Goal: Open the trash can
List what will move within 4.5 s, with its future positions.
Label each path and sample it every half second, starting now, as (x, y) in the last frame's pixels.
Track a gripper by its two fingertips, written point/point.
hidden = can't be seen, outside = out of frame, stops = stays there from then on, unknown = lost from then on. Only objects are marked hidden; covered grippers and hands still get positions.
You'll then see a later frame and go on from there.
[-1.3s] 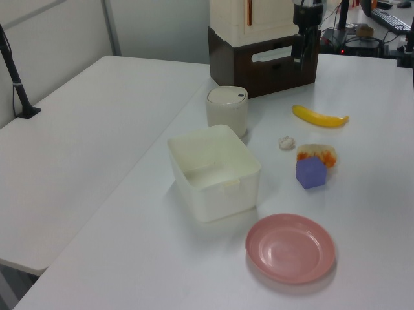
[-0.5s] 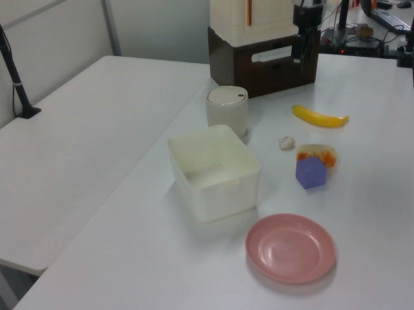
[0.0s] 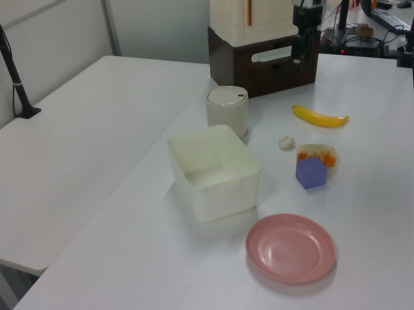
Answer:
gripper: (307, 58)/(297, 70) (307, 59)/(297, 71) (306, 60)/(297, 72) (306, 62)/(297, 74) (303, 66)/(295, 76) (279, 75)/(279, 75) (249, 76)/(249, 76) (228, 94)/(228, 94) (229, 86)/(229, 86) (274, 60)/(267, 67)

